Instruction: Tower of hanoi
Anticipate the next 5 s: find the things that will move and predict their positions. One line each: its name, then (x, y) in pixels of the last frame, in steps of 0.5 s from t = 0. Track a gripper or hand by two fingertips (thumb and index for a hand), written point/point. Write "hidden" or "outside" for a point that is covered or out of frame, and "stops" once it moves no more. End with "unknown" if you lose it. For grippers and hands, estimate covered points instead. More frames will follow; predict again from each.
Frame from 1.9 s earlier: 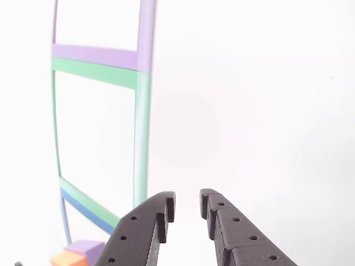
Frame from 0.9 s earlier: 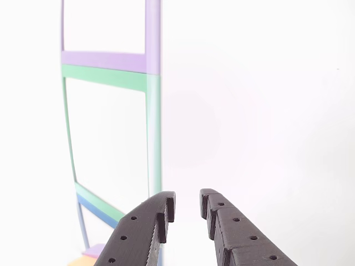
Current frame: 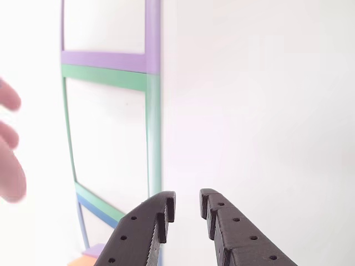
green block: hidden hidden (3, 125) (14, 51) hidden hidden hidden hidden hidden hidden hidden
orange block: (84, 265) hidden (29, 115) (39, 48) (42, 2) (38, 1) stops
purple block: (103, 259) hidden (64, 108) (73, 45) (77, 2) stops
human hand: (16, 195)/(14, 142) (87, 236)/(63, 204) (80, 134)/(49, 135) (62, 35)/(39, 45) (37, 17)/(24, 22) outside outside outside outside outside outside

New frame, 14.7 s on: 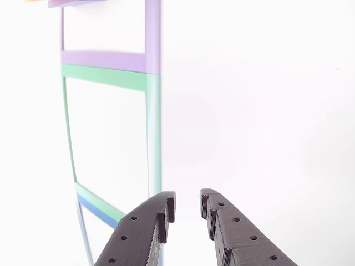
blue cube: hidden hidden hidden hidden (228, 125) (174, 109) (158, 141) (127, 175) (138, 207) (156, 213) (169, 209)
green block: hidden hidden hidden hidden (231, 140) (180, 128) (165, 165) (138, 201) (150, 233) (168, 241) (178, 239)
orange block: (38, 1) hidden hidden hidden (226, 150) (177, 141) (164, 181) (139, 219) (150, 250) (165, 258) (175, 256)
purple block: (75, 1) hidden hidden hidden (225, 160) (177, 154) (164, 196) (141, 233) (150, 259) (162, 264) (171, 263)
black robot gripper: (172, 194)/(204, 192) (172, 194)/(204, 192) (172, 194)/(204, 192) (172, 194)/(204, 192) (172, 194)/(204, 192) (128, 195)/(204, 192) (53, 199)/(204, 192) (24, 204)/(204, 192) (19, 206)/(204, 192) (22, 205)/(204, 192) (51, 198)/(204, 192)

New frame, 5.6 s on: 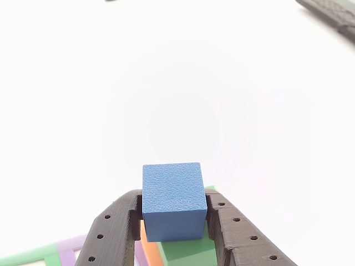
blue cube: (174, 202) (174, 202) (174, 202) (174, 202) (174, 202) (174, 202) (174, 202) (170, 209) (166, 217) (157, 257) (112, 207)
green block: (191, 233) (218, 237) (228, 160) (243, 133) (282, 116) hidden hidden hidden hidden hidden (267, 143)
orange block: (188, 250) (210, 252) (222, 165) (237, 138) (272, 122) hidden hidden hidden hidden (348, 190) (258, 150)
purple block: (184, 260) (202, 261) (217, 172) (233, 145) (265, 131) (308, 152) (352, 182) (352, 176) (352, 170) (339, 211) (251, 159)
black robot gripper: (140, 192)/(204, 192) (140, 192)/(204, 192) (140, 192)/(204, 192) (140, 192)/(204, 192) (140, 192)/(204, 192) (140, 192)/(204, 192) (140, 192)/(204, 192) (115, 193)/(204, 192) (90, 193)/(204, 192) (88, 194)/(204, 192) (157, 194)/(204, 192)

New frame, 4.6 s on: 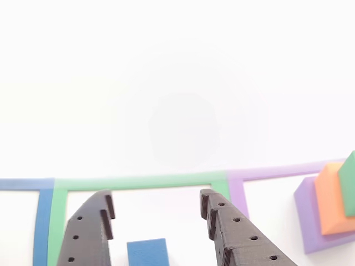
blue cube: (149, 259) (103, 193) (69, 203) (48, 209) hidden hidden hidden hidden hidden hidden (118, 181)
green block: (352, 184) (246, 133) (190, 127) (153, 133) (144, 158) (136, 182) (135, 210) (156, 214) (162, 211) (163, 208) (163, 208)
orange block: (343, 198) (237, 139) (186, 134) (152, 144) (144, 175) (136, 206) (137, 232) (157, 235) (174, 234) (189, 233) (225, 154)
purple block: (332, 212) (231, 146) (184, 142) (153, 154) (146, 189) (140, 224) (141, 247) (157, 250) (172, 248) (187, 245) (221, 161)
black robot gripper: (108, 192)/(204, 192) (170, 194)/(204, 192) (100, 196)/(204, 192) (53, 198)/(204, 192) (38, 201)/(204, 192) (24, 204)/(204, 192) (27, 203)/(204, 192) (73, 195)/(204, 192) (99, 193)/(204, 192) (118, 192)/(205, 192) (118, 192)/(205, 192)

